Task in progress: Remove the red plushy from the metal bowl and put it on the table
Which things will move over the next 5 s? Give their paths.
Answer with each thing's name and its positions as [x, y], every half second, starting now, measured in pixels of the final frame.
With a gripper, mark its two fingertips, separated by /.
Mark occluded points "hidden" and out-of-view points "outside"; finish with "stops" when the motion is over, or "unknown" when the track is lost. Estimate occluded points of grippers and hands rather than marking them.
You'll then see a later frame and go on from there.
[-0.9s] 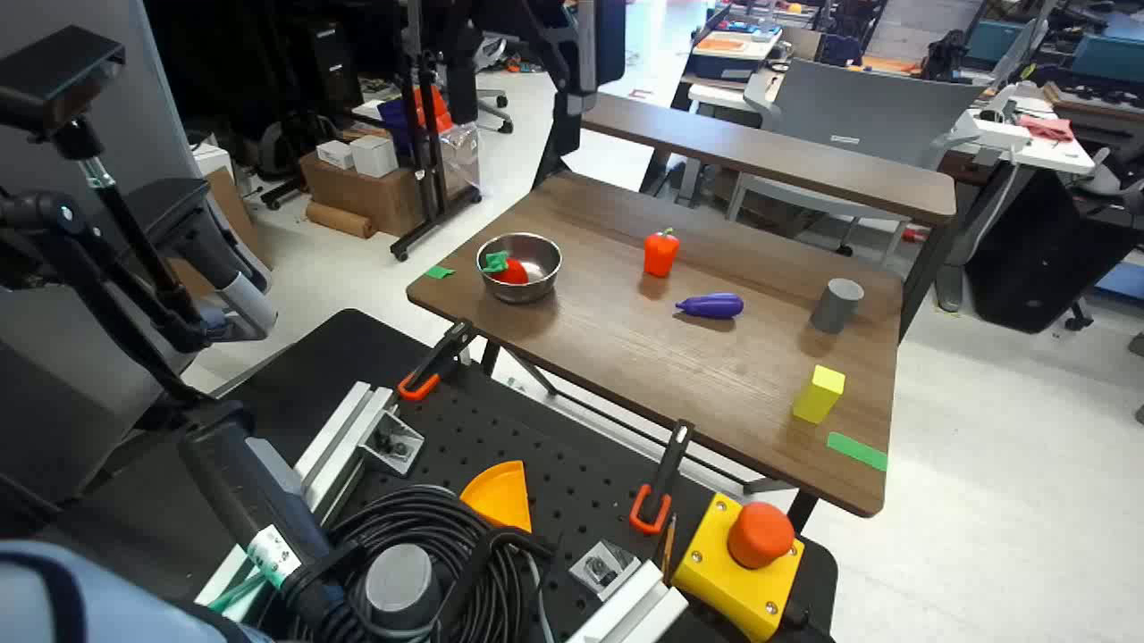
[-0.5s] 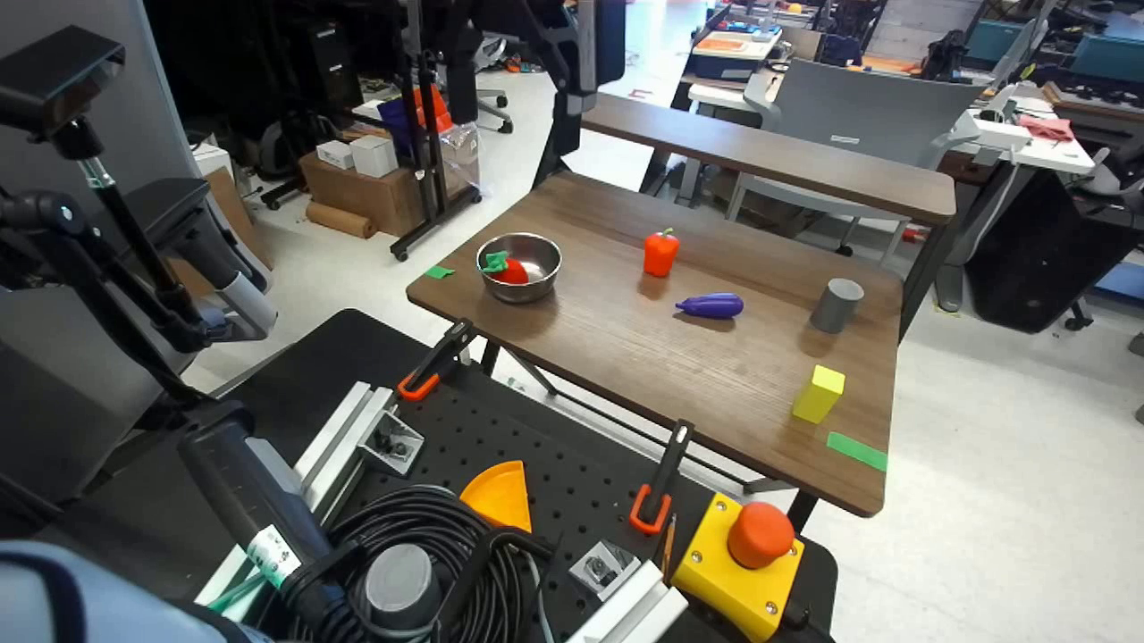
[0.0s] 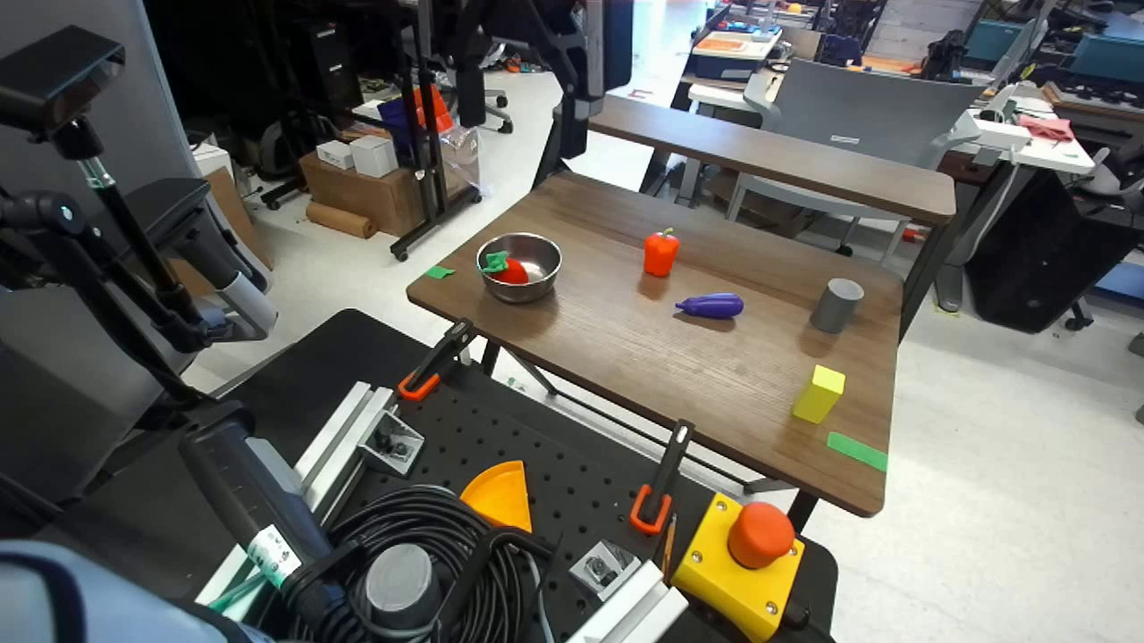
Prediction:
gripper: [572, 153]/[479, 126] [588, 160]/[510, 137] [575, 189]/[509, 170] [555, 225]/[497, 211] [540, 240]/[485, 229] [534, 251]/[480, 240] [533, 248]/[479, 237] [538, 249]/[485, 235] [538, 262]/[488, 247] [519, 267]/[498, 260] [503, 271]/[502, 270]

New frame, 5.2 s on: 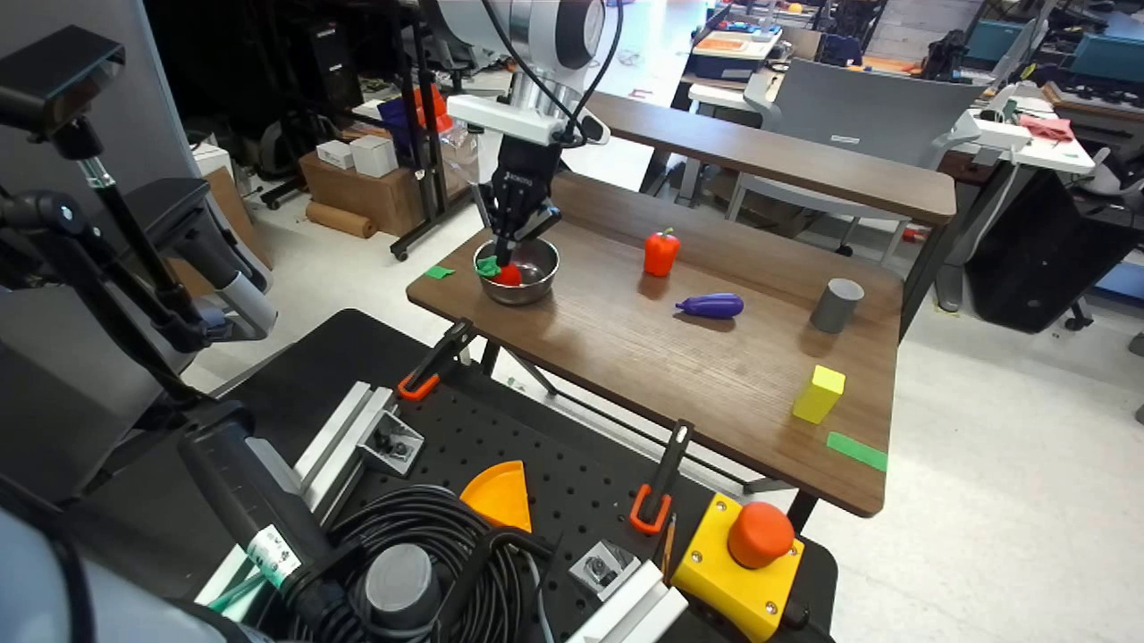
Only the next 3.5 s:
red plush radish with green leaves: [502, 271] [506, 234] [536, 213] [595, 193] [593, 201] [573, 222] stops
gripper: [502, 266]/[501, 266] [504, 222]/[504, 222] [538, 200]/[537, 200] [604, 173]/[603, 173] [594, 196]/[593, 195] [572, 215]/[571, 215] [575, 200]/[549, 196] [569, 155]/[519, 150]

